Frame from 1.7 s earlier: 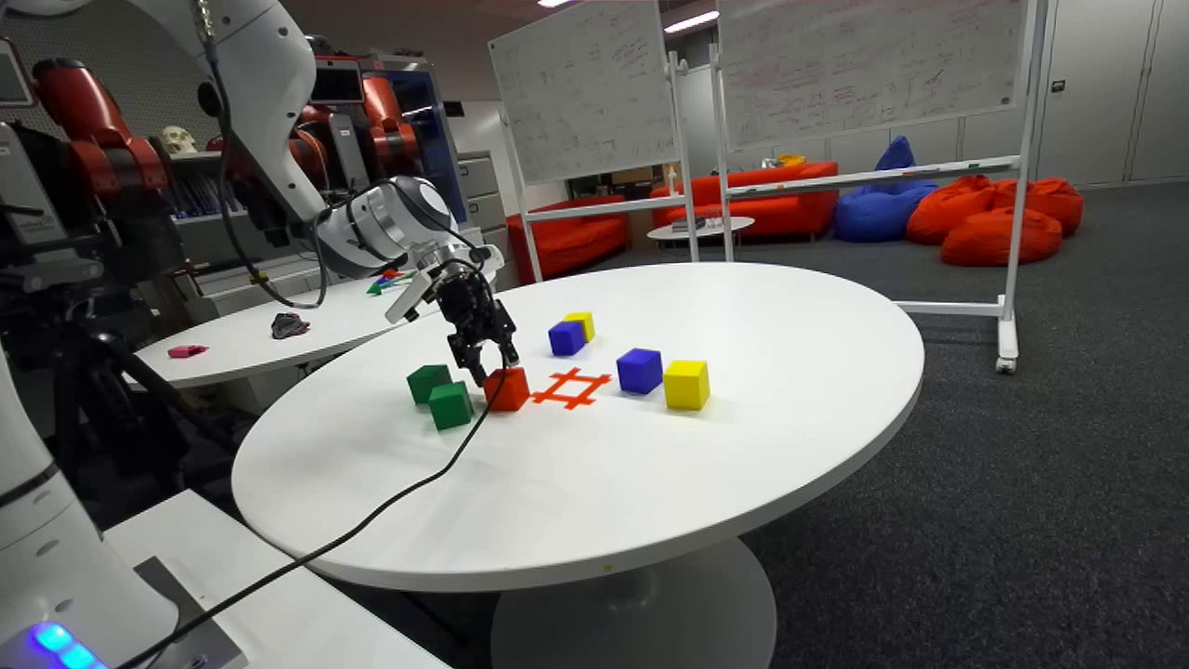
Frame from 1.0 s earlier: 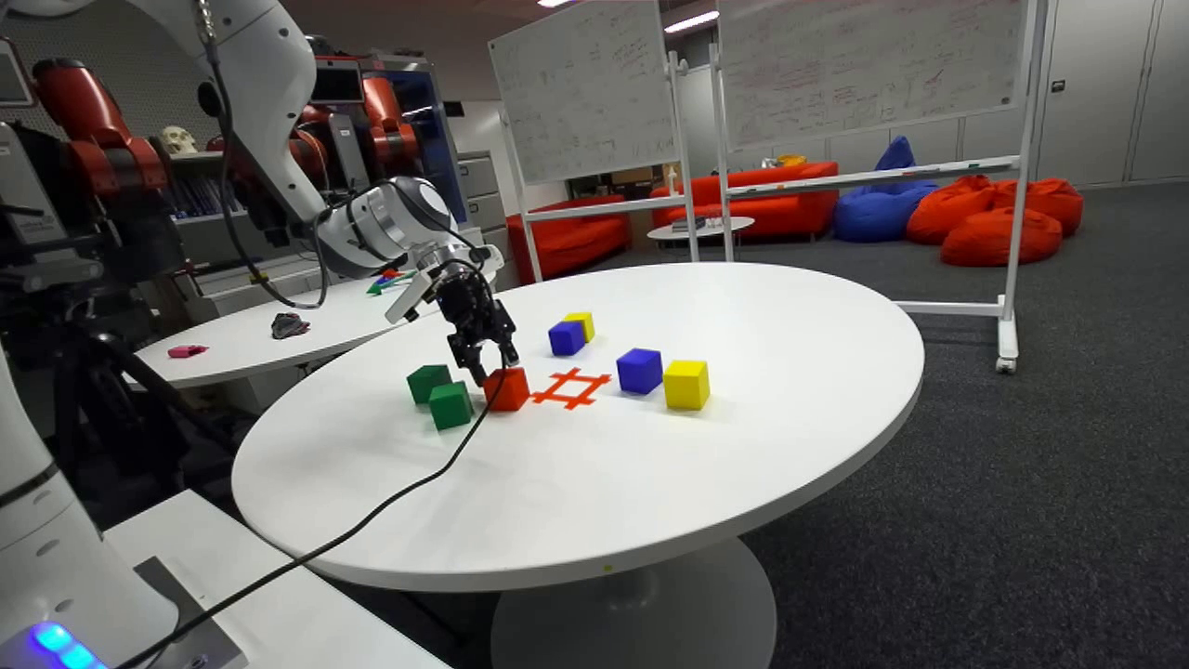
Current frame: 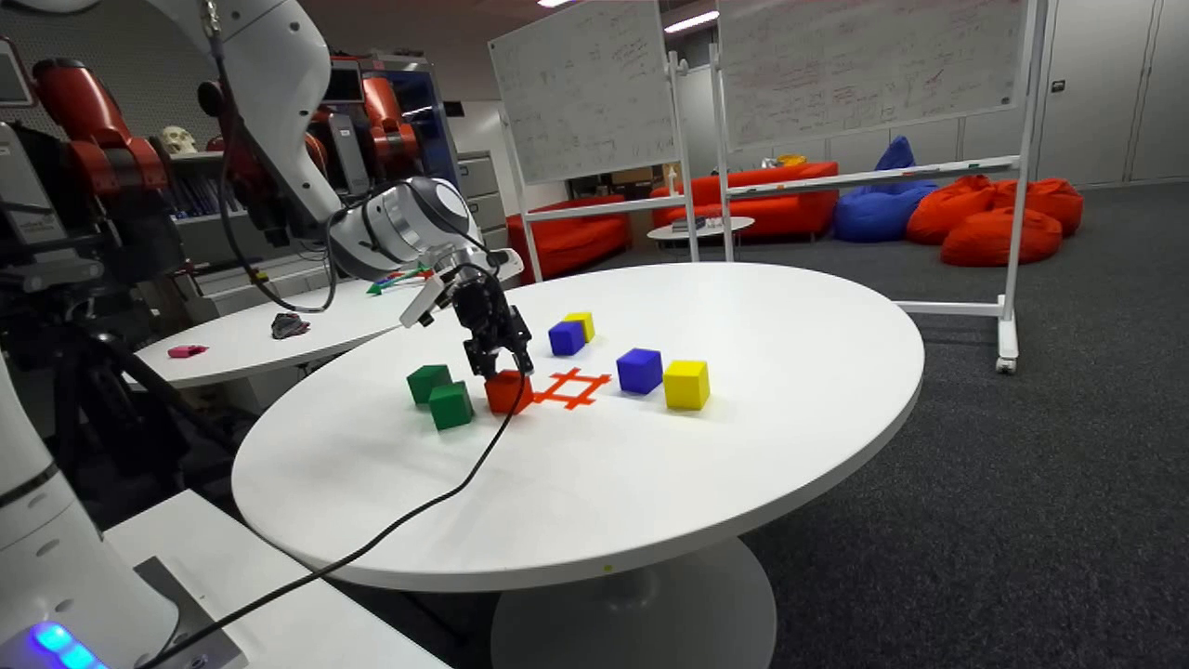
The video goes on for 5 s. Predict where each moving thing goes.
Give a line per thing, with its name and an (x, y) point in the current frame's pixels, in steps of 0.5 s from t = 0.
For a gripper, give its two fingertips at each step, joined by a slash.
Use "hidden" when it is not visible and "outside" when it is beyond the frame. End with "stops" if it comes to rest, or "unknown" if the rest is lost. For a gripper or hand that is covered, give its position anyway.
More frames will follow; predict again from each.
gripper: (530, 375)/(502, 393) (530, 375)/(502, 393) (531, 376)/(503, 393) (538, 376)/(510, 394) (542, 377)/(515, 395) (540, 377)/(513, 394) (541, 376)/(514, 393) (547, 376)/(519, 393) stops

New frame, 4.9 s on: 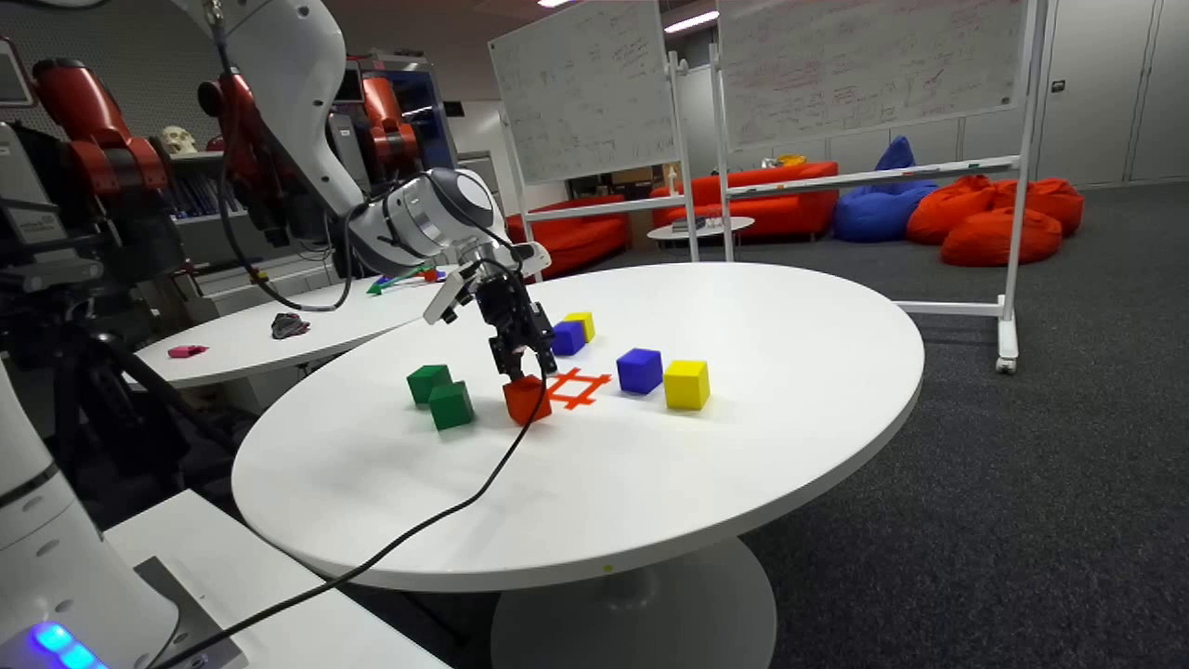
gripper: (553, 377)/(526, 394) (545, 371)/(518, 389) (534, 373)/(508, 390) (532, 391)/(506, 406) (531, 393)/(505, 408) (530, 393)/(503, 408) (526, 400)/(499, 414) (522, 407)/(495, 421) (522, 407)/(495, 422) (520, 407)/(493, 422) (507, 414)/(480, 426)

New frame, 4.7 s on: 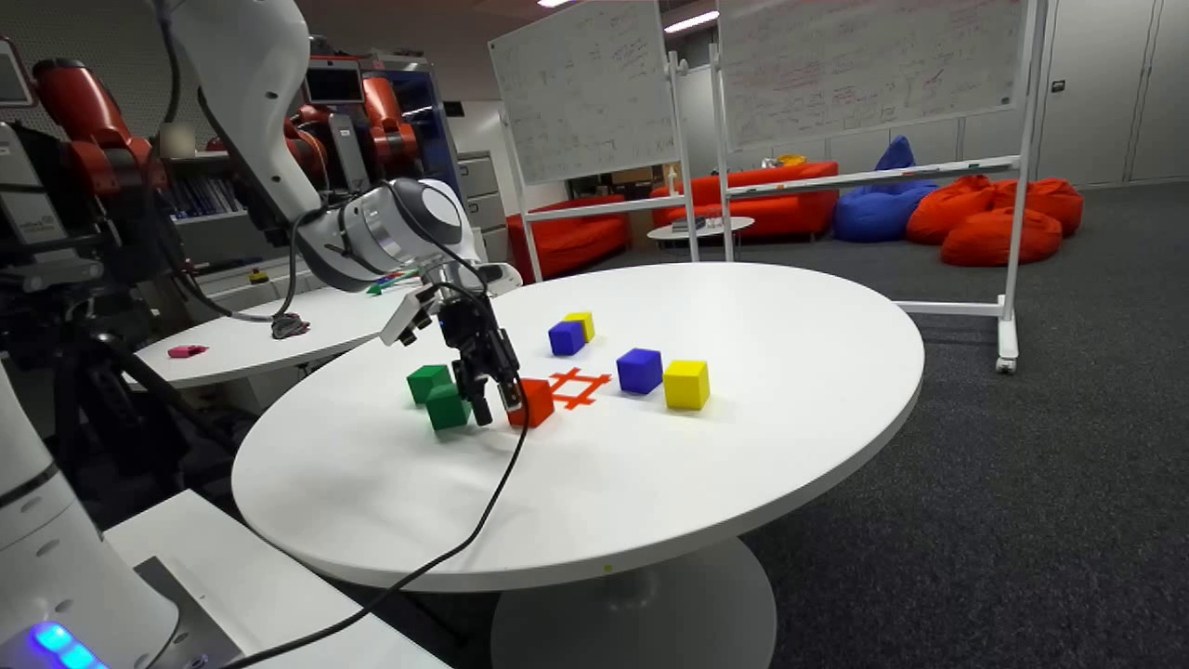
gripper: (516, 410)/(489, 423) (501, 414)/(473, 427) (497, 410)/(469, 424) (497, 410)/(468, 424) (506, 413)/(478, 426) (514, 419)/(487, 430) (515, 417)/(489, 428) (521, 417)/(496, 427) (525, 415)/(498, 425) (537, 403)/(510, 414) (549, 382)/(521, 395)

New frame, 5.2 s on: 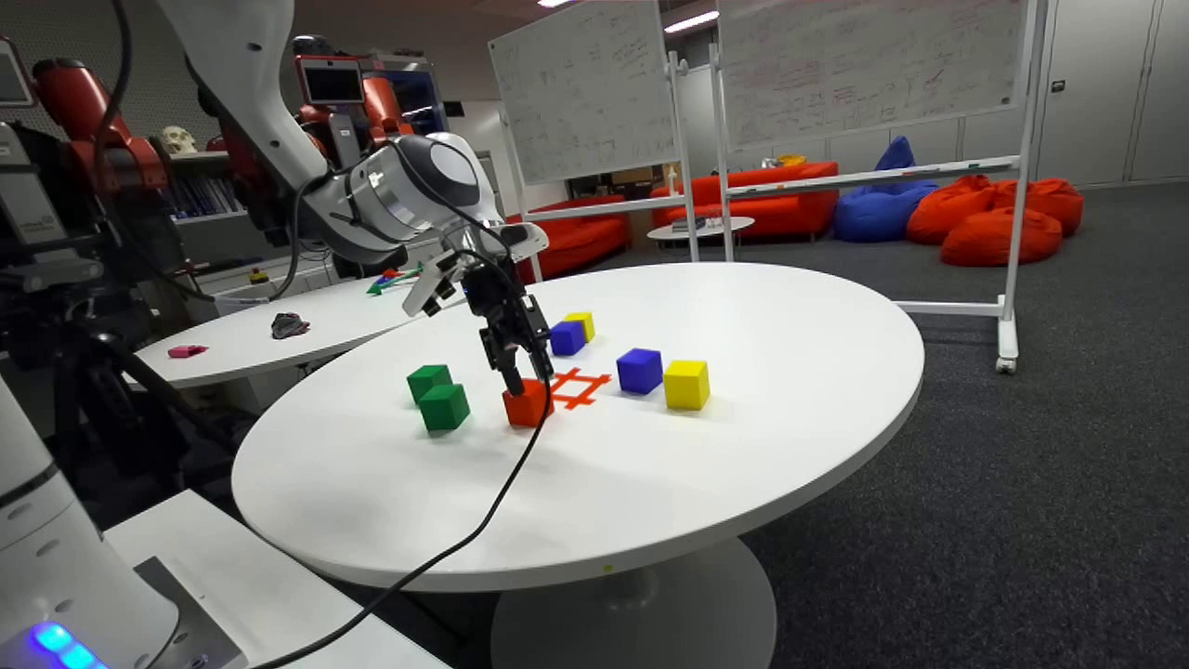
gripper: (550, 381)/(521, 394) (550, 383)/(521, 396) (548, 409)/(520, 420) (545, 431)/(517, 441) (544, 429)/(516, 439) (537, 422)/(508, 434) (535, 423)/(505, 435) (536, 421)/(505, 433) (541, 402)/(510, 416) stops

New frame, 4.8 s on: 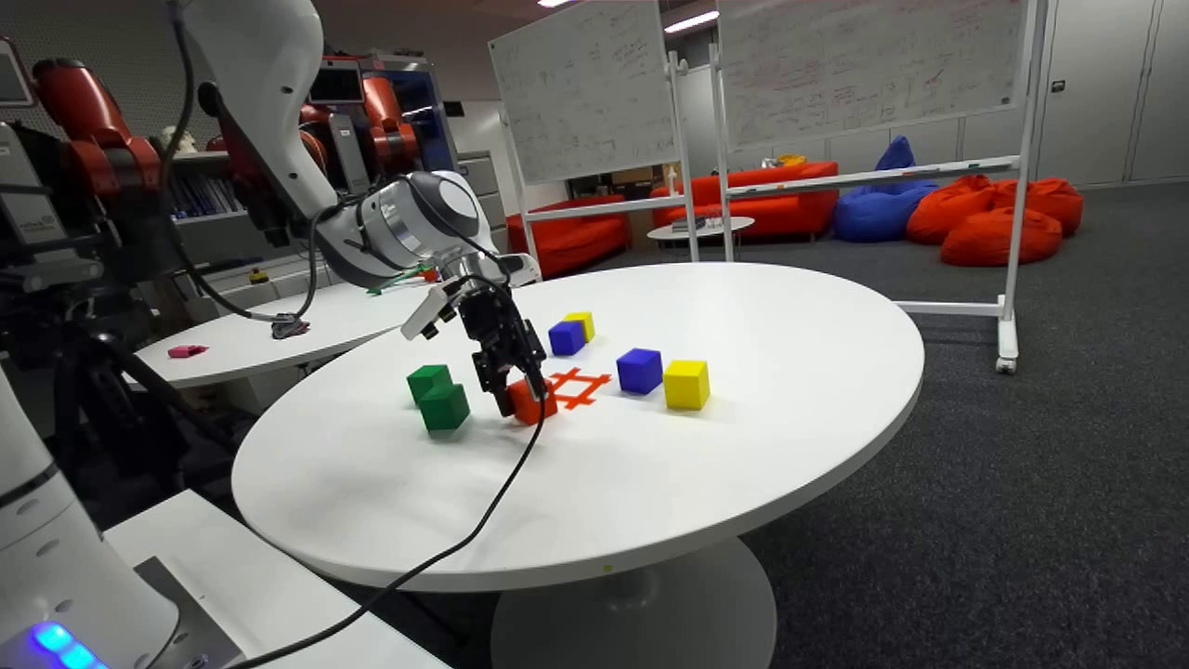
red cube: (533, 400) (537, 400) (538, 400) (539, 399) (543, 396) (551, 392) (560, 386) stops
gripper: (543, 399)/(512, 414) (551, 400)/(520, 415) (554, 402)/(524, 416) (554, 401)/(524, 415) (559, 392)/(529, 406) (565, 381)/(535, 396) (574, 359)/(544, 376) (574, 359)/(544, 375) (573, 359)/(544, 375) (573, 359)/(543, 376) (567, 379)/(538, 394)

